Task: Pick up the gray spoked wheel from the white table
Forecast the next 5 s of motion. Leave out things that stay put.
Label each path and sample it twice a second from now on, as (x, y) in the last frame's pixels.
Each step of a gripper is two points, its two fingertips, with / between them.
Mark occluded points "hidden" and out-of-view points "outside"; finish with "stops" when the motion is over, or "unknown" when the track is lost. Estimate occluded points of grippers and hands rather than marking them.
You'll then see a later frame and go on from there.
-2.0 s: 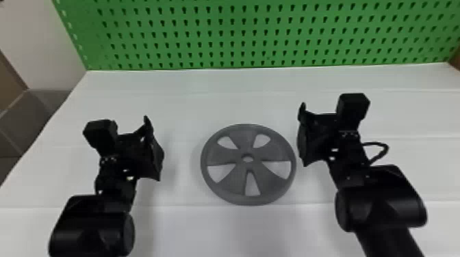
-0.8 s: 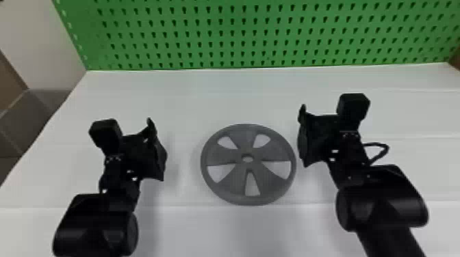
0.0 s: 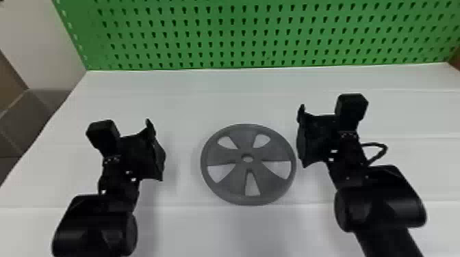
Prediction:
robot's right gripper: (305, 106)/(341, 105) (303, 108)/(338, 107) (298, 99)/(333, 95) (297, 97)/(332, 95) (293, 109)/(327, 109) (289, 133)/(322, 133) (293, 147)/(327, 147) (295, 150)/(330, 150) (296, 154)/(331, 154) (291, 155)/(327, 157) (280, 154)/(316, 160)

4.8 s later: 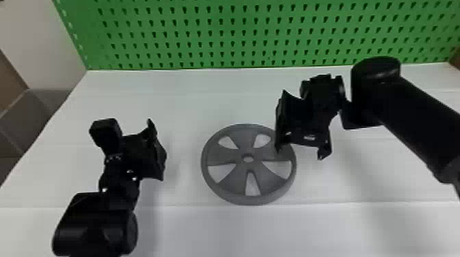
robot's right gripper: (282, 154)/(319, 159) (279, 152)/(314, 160) (278, 151)/(313, 159) (278, 156)/(313, 162) (276, 155)/(311, 162) (276, 156)/(311, 164) (272, 163)/(305, 171) (274, 167)/(307, 174) (275, 169)/(308, 176) stops

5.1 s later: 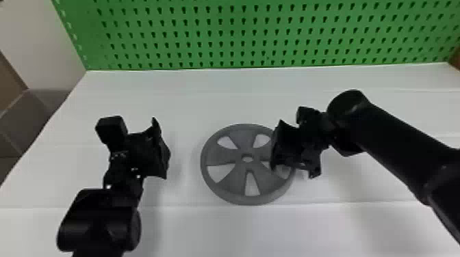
gray spoked wheel: (248, 164) (248, 164) (248, 164) (248, 164) (248, 165) (249, 162) (251, 156) (253, 147) (255, 137) (259, 107) (262, 89)
robot's right gripper: (276, 171)/(309, 177) (278, 169)/(310, 174) (288, 172)/(300, 174) (291, 170)/(298, 171) (293, 171)/(297, 172) (292, 172)/(296, 172) (294, 160)/(298, 160) (299, 146)/(303, 147) (301, 144)/(304, 144) (303, 115)/(306, 115) (305, 96)/(308, 97)

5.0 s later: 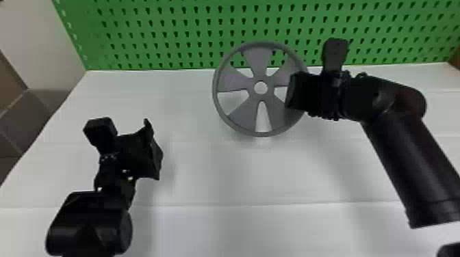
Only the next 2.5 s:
gray spoked wheel: (262, 89) (270, 80) (281, 75) (293, 86) (290, 91) (283, 92)
robot's left gripper: (117, 128)/(149, 122) (116, 125)/(147, 119) (119, 120)/(151, 115) (123, 116)/(156, 112) stops
robot's right gripper: (305, 96)/(308, 97) (314, 85)/(317, 85) (328, 85)/(332, 85) (344, 98)/(348, 99) (339, 100)/(343, 100) (331, 97)/(335, 97)

